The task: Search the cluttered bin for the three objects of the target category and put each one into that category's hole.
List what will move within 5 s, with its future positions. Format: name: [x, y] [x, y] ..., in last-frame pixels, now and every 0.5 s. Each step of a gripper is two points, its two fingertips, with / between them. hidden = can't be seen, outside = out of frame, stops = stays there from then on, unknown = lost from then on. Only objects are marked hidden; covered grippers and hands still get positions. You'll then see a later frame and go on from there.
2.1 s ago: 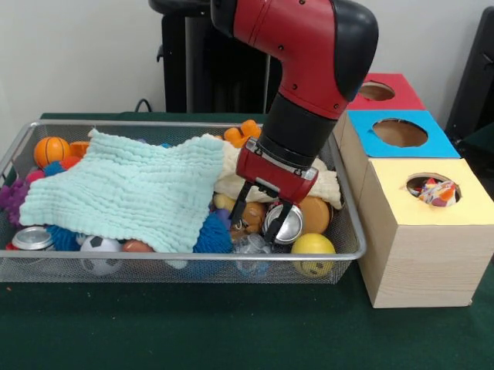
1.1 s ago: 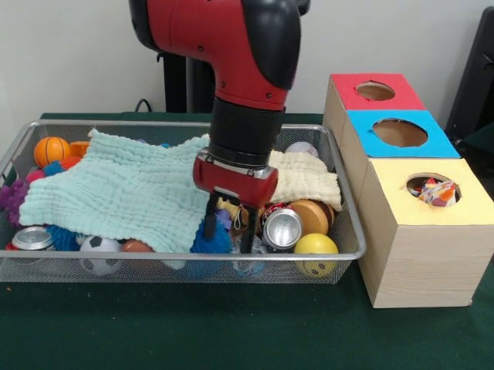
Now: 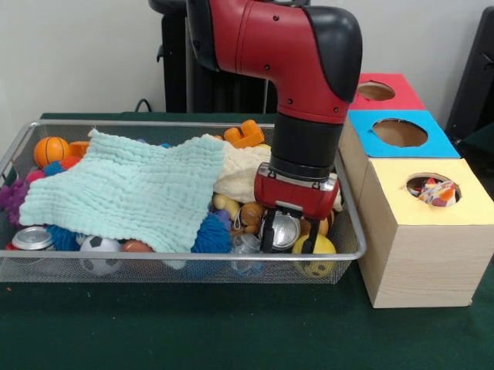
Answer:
crushed clear plastic bottle: [247, 254] [242, 254] [240, 253] [232, 248] [231, 254] [239, 254] [236, 250] [238, 250] [242, 251] [239, 253] [235, 252]
red Coca-Cola can: [280, 228] [278, 231] [278, 233] [277, 241] [279, 243] [279, 244] [281, 243] [280, 239] [279, 232] [276, 237] [275, 242]
gripper: [296, 261]/[267, 253] [276, 263]/[248, 253] [261, 254]/[233, 242] [240, 248]/[214, 235] [230, 274]/[203, 261] [219, 272]/[212, 269] [236, 273]/[236, 273] [259, 265]/[259, 265] [282, 253]/[254, 243] [271, 251]/[243, 240] [262, 255]/[235, 243]

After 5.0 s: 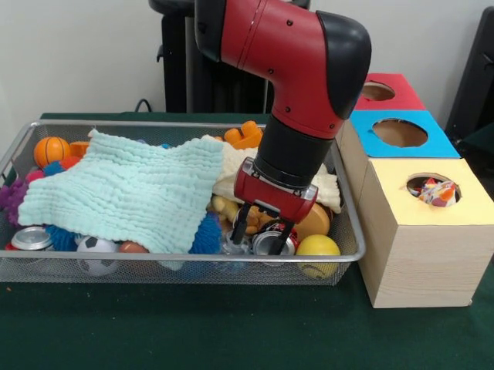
crushed clear plastic bottle: [235, 252] [234, 253] [235, 241] [234, 245] [233, 255] [233, 254] [242, 251] [247, 254] [249, 254] [251, 254] [242, 256]
red Coca-Cola can: [275, 242] [275, 243] [273, 229] [272, 233] [279, 242] [279, 241] [283, 235] [286, 230] [286, 230] [285, 232] [280, 237]
gripper: [262, 255]/[235, 243] [258, 257]/[231, 243] [253, 227]/[229, 210] [244, 246]/[221, 229] [232, 273]/[209, 257] [233, 271]/[209, 256] [249, 268]/[226, 253] [242, 263]/[242, 263] [247, 264]/[247, 264] [259, 255]/[259, 255] [266, 218]/[266, 218]

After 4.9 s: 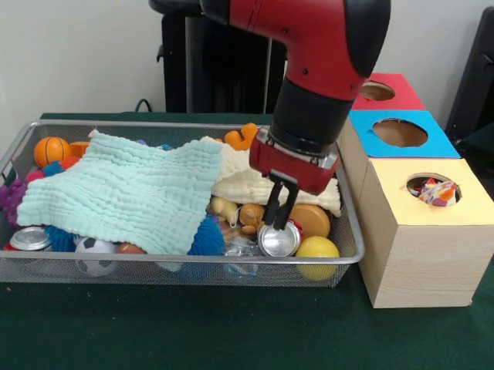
crushed clear plastic bottle: [242, 256] [242, 256] [242, 257] [242, 257] [242, 257] [241, 257] [240, 259] [238, 259] [232, 257] [226, 254] [223, 252]
gripper: [267, 224]/[267, 224] [258, 192]/[258, 192] [250, 202]/[220, 189] [248, 205]/[218, 192] [264, 227]/[234, 215] [270, 247]/[241, 236] [263, 256]/[236, 245] [258, 258]/[231, 246] [253, 254]/[226, 241] [235, 258]/[209, 243] [227, 266]/[201, 249]

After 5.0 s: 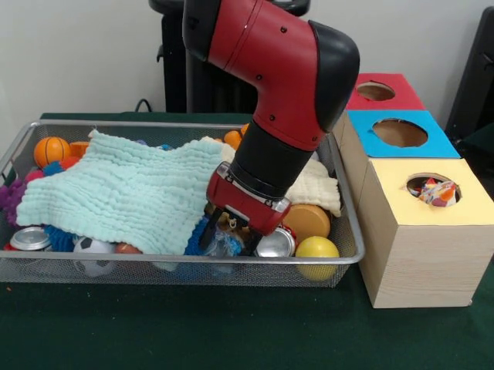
crushed clear plastic bottle: [223, 252] [222, 251] [228, 246] [226, 248] [225, 257] [225, 256] [228, 248] [231, 222] [239, 197] [257, 175] [286, 151]
gripper: [227, 266]/[201, 249] [225, 263]/[199, 246] [234, 244]/[210, 227] [233, 252]/[209, 235] [231, 266]/[212, 254] [229, 268]/[218, 260] [232, 264]/[220, 258] [238, 231]/[238, 231] [245, 203]/[245, 203] [263, 188]/[263, 188] [296, 159]/[296, 159]

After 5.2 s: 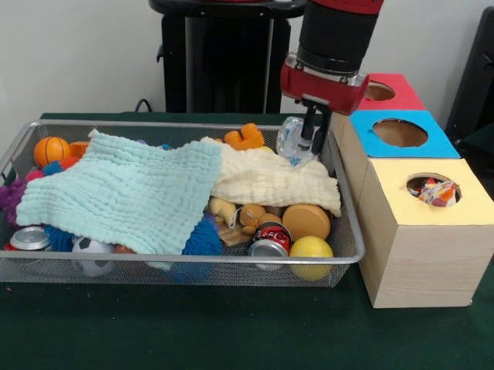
crushed clear plastic bottle: [297, 141] [328, 118] [359, 104] [383, 101] [391, 108] [390, 122] [393, 129] stops
gripper: [307, 148]/[307, 148] [335, 126]/[335, 126] [362, 109]/[362, 109] [397, 107]/[397, 107] [400, 114]/[400, 114] [398, 131]/[398, 131] [401, 140]/[401, 140] [406, 147]/[396, 144] [411, 145]/[390, 140] [411, 143]/[389, 138] [406, 142]/[393, 139]

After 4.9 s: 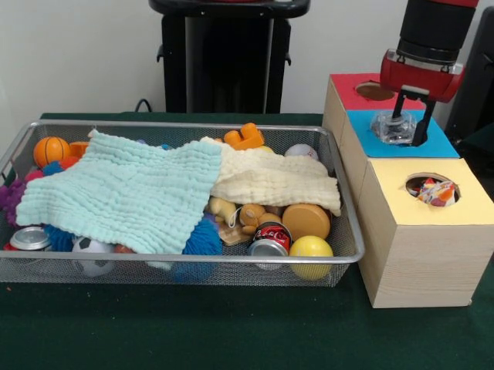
gripper: [408, 142]/[391, 138] [406, 142]/[394, 139] [408, 139]/[395, 136] [402, 135]/[390, 132] [408, 138]/[396, 136] [414, 145]/[401, 144] [415, 145]/[402, 144] [419, 145]/[391, 142] [419, 145]/[391, 142] [423, 136]/[395, 133] [421, 123]/[393, 119]

